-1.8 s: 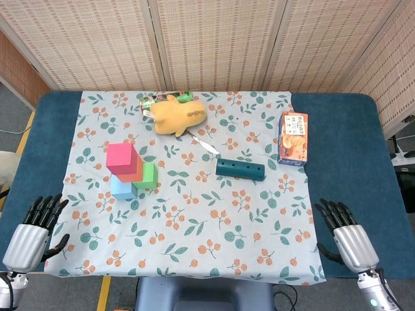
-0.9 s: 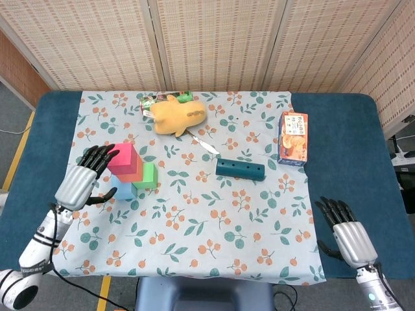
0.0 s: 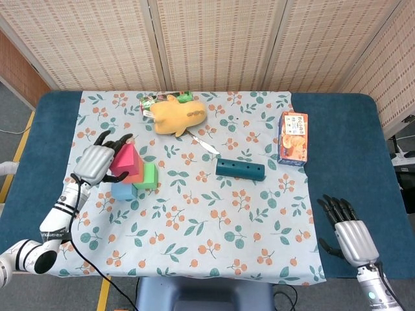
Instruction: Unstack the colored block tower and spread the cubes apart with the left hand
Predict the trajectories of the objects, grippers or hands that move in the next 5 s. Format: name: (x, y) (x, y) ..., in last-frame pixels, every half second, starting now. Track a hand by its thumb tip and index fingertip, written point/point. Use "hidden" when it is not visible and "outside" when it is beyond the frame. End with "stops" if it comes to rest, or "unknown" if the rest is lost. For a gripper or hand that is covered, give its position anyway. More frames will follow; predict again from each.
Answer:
pink cube: (125, 161) (119, 168) (112, 233) stops
orange cube: (130, 169) (130, 168) (130, 168) (130, 168) (130, 168) (130, 169) (131, 170) (139, 180) (175, 214) (195, 219) (193, 222)
left robot hand: (127, 172)/(132, 135) (122, 183)/(127, 144) (113, 246)/(123, 211) (106, 251)/(119, 217) (107, 210)/(109, 172) (123, 194)/(129, 159) (136, 182)/(144, 149) (146, 191)/(154, 157) (178, 227)/(193, 193) (185, 228)/(201, 195) (164, 201)/(176, 168)
right robot hand: (320, 239)/(317, 200) (318, 240)/(316, 201) (313, 246)/(309, 207) (312, 247)/(307, 208) (310, 249)/(305, 210) (312, 246)/(307, 207) (313, 245)/(309, 206) (311, 248)/(306, 209) (309, 250)/(303, 211) stops

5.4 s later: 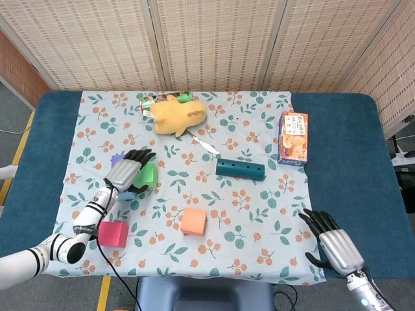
green cube: (145, 176) (144, 178) (163, 183) (200, 195) (210, 196) stops
light blue cube: (123, 187) (123, 187) (121, 188) (121, 188) (121, 188) (121, 188) (121, 188) (121, 188) (122, 188) (140, 189) (161, 193)
left robot hand: (147, 186)/(156, 154) (146, 189)/(155, 158) (165, 194)/(173, 161) (199, 206)/(212, 175) (201, 204)/(215, 174) (169, 200)/(183, 169) (117, 207)/(127, 175) (99, 213)/(107, 182) (102, 212)/(109, 185) (123, 212)/(132, 186) (148, 218)/(163, 192)
right robot hand: (306, 253)/(299, 214) (306, 253)/(300, 214) (305, 254)/(298, 215) (302, 260)/(293, 221) (302, 261)/(292, 222) (301, 262)/(291, 223) (301, 262)/(291, 223) (302, 262)/(292, 223) stops

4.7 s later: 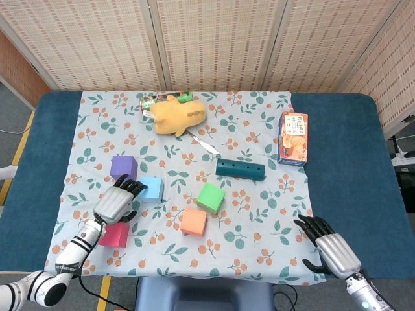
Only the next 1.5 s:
light blue cube: (150, 189) (164, 193) stops
left robot hand: (136, 212)/(147, 187) (149, 222)/(165, 195) (124, 229)/(136, 198) (72, 235)/(68, 201)
right robot hand: (303, 260)/(294, 221) (303, 259)/(294, 220) (304, 258)/(295, 219) (309, 253)/(303, 213)

